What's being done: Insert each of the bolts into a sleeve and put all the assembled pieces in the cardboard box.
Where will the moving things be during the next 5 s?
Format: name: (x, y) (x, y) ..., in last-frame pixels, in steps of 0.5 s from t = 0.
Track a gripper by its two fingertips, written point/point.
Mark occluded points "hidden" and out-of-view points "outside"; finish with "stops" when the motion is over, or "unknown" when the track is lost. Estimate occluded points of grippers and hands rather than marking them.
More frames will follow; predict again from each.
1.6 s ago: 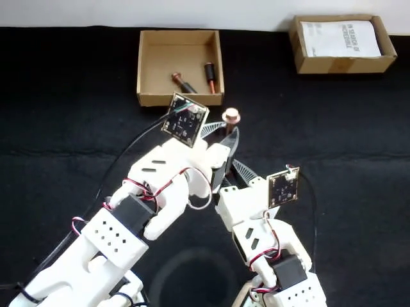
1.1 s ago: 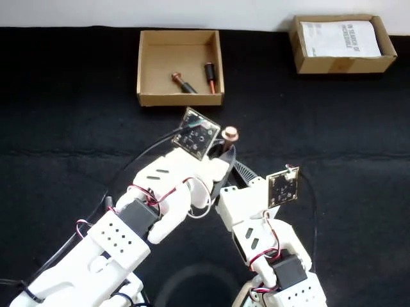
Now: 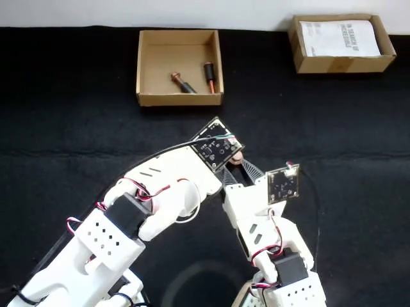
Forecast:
copper bolt: (236, 162) (240, 136) (244, 109) (246, 93) hidden hidden hidden hidden (191, 81) stops
black sleeve: (234, 168) (239, 141) (243, 114) (245, 98) hidden hidden hidden hidden (194, 84) stops
left gripper: (222, 153)/(231, 162) (185, 157)/(193, 163) (148, 160)/(156, 163) (124, 163)/(132, 164) (121, 165)/(127, 165) (120, 166)/(126, 166) (122, 166)/(134, 166) (97, 166)/(110, 166) (47, 184)/(59, 182) (31, 192)/(40, 191) (33, 191)/(41, 190)
right gripper: (224, 166)/(241, 159) (226, 138)/(245, 134) (229, 110)/(248, 109) (223, 84)/(241, 83) (204, 59)/(217, 55) (184, 80)/(195, 74) (184, 73)/(204, 64) (172, 81)/(192, 72) (147, 113)/(165, 102) (134, 178)/(145, 162) (138, 192)/(149, 174)

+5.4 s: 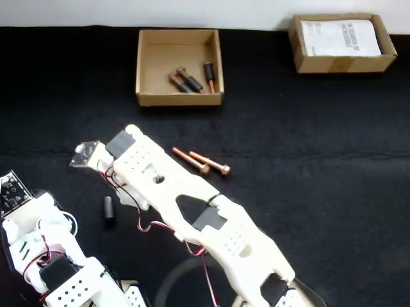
black sleeve: hidden hidden hidden hidden hidden hidden hidden (364, 108) (348, 155) (345, 164) (358, 151)
left gripper: (33, 191)/(42, 190) (33, 191)/(42, 190) (33, 191)/(42, 190) (35, 190)/(44, 189) (43, 189)/(51, 189) (58, 191)/(68, 190) (73, 193)/(84, 192) (85, 186)/(98, 185) (92, 167)/(107, 165) (124, 156)/(141, 158) (155, 143)/(165, 152)
right gripper: (140, 198)/(151, 179) (139, 196)/(145, 184) (139, 189)/(145, 177) (135, 156)/(143, 144) (161, 128)/(174, 119) (229, 111)/(256, 107) (297, 93)/(337, 95) (336, 100)/(379, 107) (329, 147)/(361, 154) (332, 156)/(357, 165) (347, 145)/(367, 155)

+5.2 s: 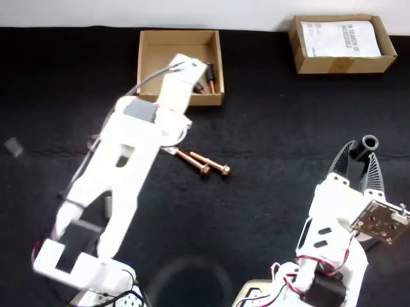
copper bolt: (192, 161) (192, 161) (192, 161) (192, 161) hidden hidden hidden (160, 98) (123, 70) (141, 146) (166, 138)
black sleeve: (365, 148) (361, 143) (360, 143) (362, 144) (359, 144) (350, 143) (301, 133) (229, 143) (215, 155) stops
copper bolt: (211, 163) (211, 163) (211, 163) (211, 163) (212, 160) (215, 154) stops
left gripper: (161, 135)/(168, 148) (184, 146)/(184, 163) (189, 148)/(186, 164) (193, 153)/(189, 165) (197, 151)/(194, 159) (201, 141)/(199, 149) (186, 108)/(193, 115) (158, 86)/(170, 91) (116, 69)/(133, 75) (134, 137)/(151, 147) (162, 130)/(176, 138)
right gripper: (354, 141)/(373, 152) (352, 136)/(370, 146) (351, 137)/(369, 146) (354, 138)/(372, 147) (351, 138)/(369, 147) (341, 137)/(359, 145) (289, 129)/(309, 136) (218, 143)/(237, 142) (205, 155)/(223, 152) stops

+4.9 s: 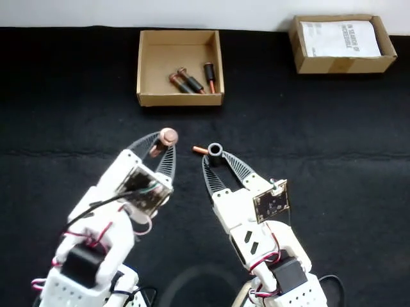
copper bolt: (163, 142) (174, 124) (202, 109) (210, 117) (213, 119) (218, 123) (218, 131) (214, 144) (218, 151) (227, 148) (235, 119)
black sleeve: (215, 155) (215, 155) (215, 155) (215, 155) (215, 155) (215, 155) (215, 155) (215, 155) (219, 155) (228, 149) (235, 120)
left gripper: (160, 132)/(174, 142) (167, 120)/(183, 122) (194, 101)/(211, 104) (203, 107)/(219, 111) (206, 109)/(223, 113) (212, 113)/(228, 117) (211, 121)/(227, 126) (207, 132)/(225, 138) (175, 158)/(191, 165) (133, 177)/(149, 180) (106, 182)/(121, 179)
right gripper: (205, 155)/(223, 152) (205, 155)/(223, 152) (205, 155)/(223, 152) (205, 155)/(223, 152) (205, 155)/(223, 152) (205, 155)/(223, 152) (205, 155)/(223, 152) (205, 155)/(223, 152) (209, 155)/(227, 150) (217, 149)/(235, 142) (224, 120)/(242, 114)

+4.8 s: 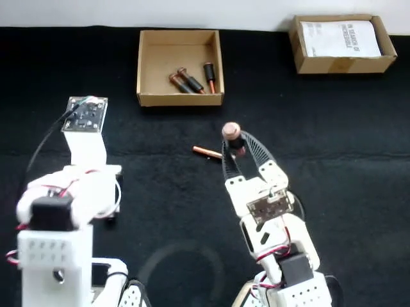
copper bolt: (191, 81) (191, 81) (191, 81) hidden hidden hidden hidden (182, 84) stops
black sleeve: (194, 84) (194, 84) (194, 84) hidden hidden hidden hidden (184, 86) stops
copper bolt: (235, 139) (235, 89) (218, 36) (184, 68) hidden hidden hidden (195, 78) stops
black sleeve: (236, 140) (234, 90) (218, 39) hidden hidden hidden hidden (197, 80) stops
copper bolt with black sleeve: (182, 86) (182, 86) (182, 86) (182, 86) hidden hidden hidden (176, 91) stops
left gripper: (106, 179)/(122, 176) (106, 187)/(120, 184) (98, 173)/(108, 173) (97, 168)/(106, 169) (72, 176)/(82, 176) (47, 185)/(57, 183) outside outside outside outside outside
right gripper: (225, 140)/(242, 132) (224, 90)/(243, 86) (208, 40)/(226, 37) (181, 72)/(194, 66) (177, 79)/(194, 74) (174, 86)/(193, 82) (146, 128)/(167, 123) (102, 192)/(124, 185) (103, 199)/(127, 194) (103, 206)/(128, 201) (98, 211)/(120, 207)

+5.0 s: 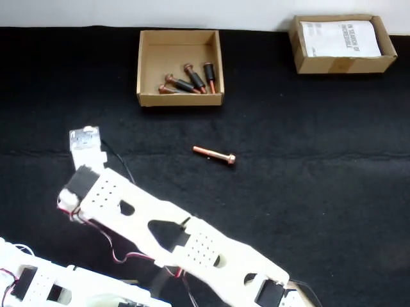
left gripper: outside outside outside outside (41, 221)/(52, 216) (77, 195)/(85, 198) (121, 163)/(127, 175) (162, 138)/(164, 159) (186, 141)/(183, 167) (210, 145)/(202, 176) (220, 147)/(206, 180)
right gripper: (98, 211)/(120, 207) (102, 209)/(117, 206) (111, 186)/(126, 183) (159, 112)/(176, 113) (294, 70)/(320, 77) outside outside outside outside outside outside

